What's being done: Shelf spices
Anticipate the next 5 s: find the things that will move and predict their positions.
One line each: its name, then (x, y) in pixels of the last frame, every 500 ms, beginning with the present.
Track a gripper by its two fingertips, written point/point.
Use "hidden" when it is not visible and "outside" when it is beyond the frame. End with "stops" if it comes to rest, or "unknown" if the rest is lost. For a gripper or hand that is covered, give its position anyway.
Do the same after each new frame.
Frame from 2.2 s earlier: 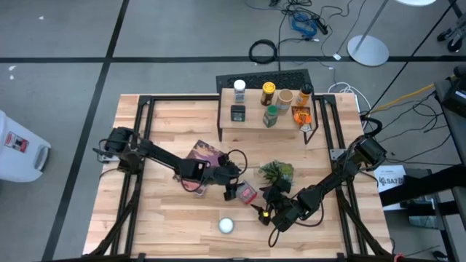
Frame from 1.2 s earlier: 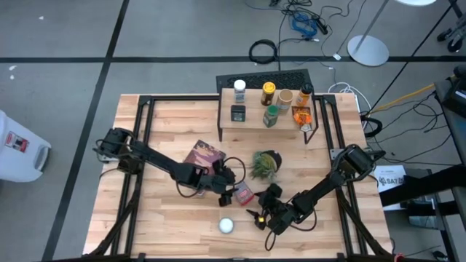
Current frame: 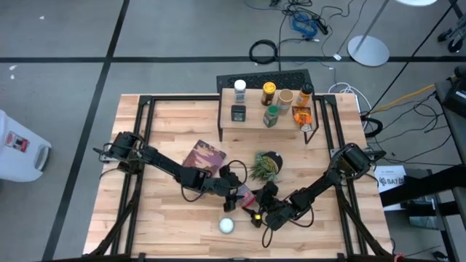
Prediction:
robot's left gripper: (240, 186)/(242, 199) (241, 185)/(242, 199) (239, 185)/(240, 198) (236, 185)/(237, 198) (234, 183)/(235, 197) (234, 178)/(232, 192) (243, 180)/(237, 194) (248, 187)/(240, 200) (247, 190)/(239, 202) (247, 193)/(242, 199) (247, 189)/(242, 196)
robot's right gripper: (241, 205)/(249, 191) (243, 205)/(249, 192) (245, 204)/(251, 190) (247, 204)/(252, 191) (250, 205)/(255, 192) (251, 207)/(255, 194) (255, 213)/(259, 200) stops

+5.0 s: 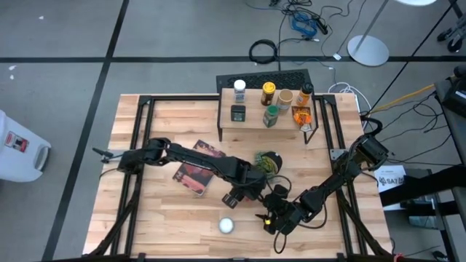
red-capped spice container: (246, 192) (252, 178) (260, 161) (270, 150) (278, 170) (280, 180) (282, 183) (283, 184) (284, 180) (281, 183) (276, 179)
robot's left gripper: (247, 189)/(242, 196) (250, 173)/(245, 181) (259, 144)/(258, 154) (269, 143)/(269, 153) (283, 165)/(280, 176) (284, 178)/(279, 189) (289, 183)/(283, 194) (290, 185)/(285, 196) (289, 182)/(285, 193) (282, 181)/(276, 195) (257, 167)/(252, 181)
robot's right gripper: (256, 214)/(260, 201) (256, 214)/(261, 201) (258, 216)/(262, 203) (260, 207)/(266, 194) (284, 193)/(292, 178) (288, 192)/(295, 175) (284, 194)/(289, 175) (278, 190)/(282, 174) (278, 183)/(281, 173) (276, 187)/(279, 178) (268, 180)/(271, 172)

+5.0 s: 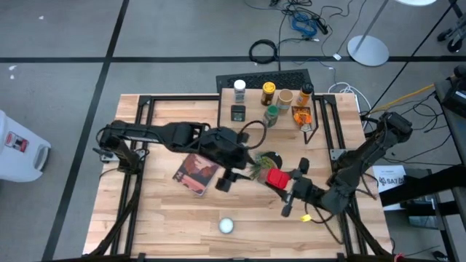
red-capped spice container: (276, 179) (256, 160) (245, 146) (247, 137) (249, 129) (251, 120) (252, 115) stops
robot's left gripper: (257, 167)/(252, 181) (223, 152)/(220, 163) (200, 149)/(197, 161) (184, 145)/(182, 156) (177, 141)/(174, 153) stops
robot's right gripper: (268, 180)/(271, 172) (250, 158)/(255, 153) (236, 142)/(244, 138) (242, 137)/(249, 134) (244, 128)/(251, 126) (247, 119)/(254, 118) (248, 115)/(256, 114) (249, 112)/(256, 111) (246, 113)/(258, 112) (245, 116)/(257, 114) (245, 120)/(257, 117)

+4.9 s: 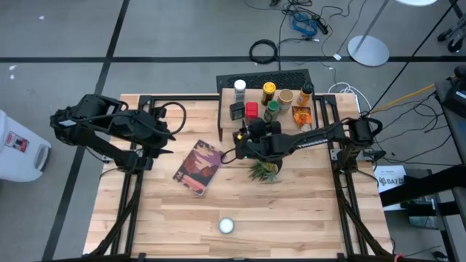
orange spouted pouch: (302, 118) (302, 118) (302, 118) (302, 118) (302, 118) (302, 118) (302, 119) (302, 121) (295, 124) (285, 126) (274, 132)
robot's left gripper: (175, 140)/(172, 152) (175, 140)/(172, 152) (182, 142)/(179, 154) (218, 162)/(215, 173) (239, 176)/(236, 186) (245, 179)/(242, 189) (245, 179)/(242, 189) (249, 170)/(247, 181) (254, 162)/(253, 172) (258, 150)/(258, 159) (263, 139)/(263, 146)
robot's right gripper: (244, 120)/(256, 117) (247, 125)/(259, 121) (267, 143)/(278, 134) (298, 139)/(308, 129) (299, 131)/(306, 120) (299, 133)/(306, 121) (298, 135)/(304, 125) (299, 133)/(302, 129) (299, 137)/(301, 134) (291, 136)/(292, 133) (276, 145)/(277, 141)

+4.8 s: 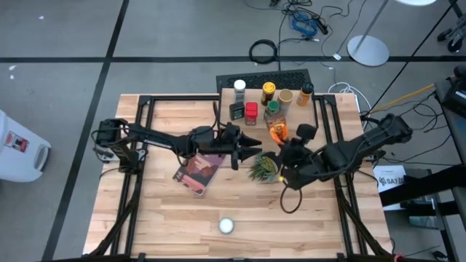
orange spouted pouch: (277, 130) (268, 135) (271, 138) (269, 140) (268, 140) (268, 141) (266, 141) (264, 140) (265, 144) (261, 157) (260, 170)
robot's left gripper: (262, 144)/(262, 152) (261, 131)/(263, 138) (257, 136)/(259, 144) (256, 134)/(259, 140) (257, 137)/(259, 144) (258, 143)/(259, 150) (259, 134)/(261, 141) (261, 136)/(262, 136) (262, 140)/(262, 140) (259, 150)/(259, 150) (257, 166)/(257, 166)
robot's right gripper: (281, 142)/(282, 139) (270, 148)/(271, 145) (275, 152)/(276, 149) (273, 155)/(274, 151) (273, 155)/(274, 152) (273, 154)/(274, 151) (269, 154)/(270, 151) (268, 153)/(269, 150) (268, 157)/(271, 148) (278, 165)/(285, 151) (275, 174)/(280, 160)

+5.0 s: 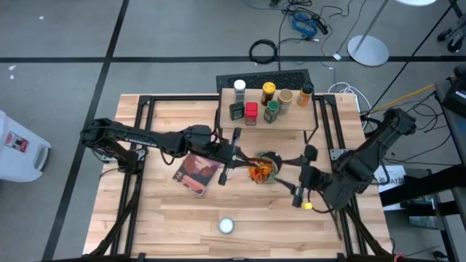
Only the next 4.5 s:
orange spouted pouch: (260, 170) (257, 178) (257, 178) (256, 177) (256, 176) (251, 174) (237, 178) (230, 181) stops
robot's left gripper: (257, 166)/(257, 166) (255, 172)/(255, 172) (255, 173)/(255, 173) (255, 173)/(255, 173) (255, 172)/(255, 173) (257, 161)/(254, 171) (256, 159)/(253, 171) (234, 176)/(230, 186) (222, 185)/(220, 194) (218, 181)/(217, 190)
robot's right gripper: (275, 174)/(280, 160) (266, 176)/(269, 161) (263, 175)/(263, 168) (260, 171)/(261, 169) (259, 170)/(259, 170) (264, 159)/(264, 159) (270, 153)/(270, 153) (259, 178)/(259, 173) (239, 190)/(238, 178) (229, 193)/(227, 183)

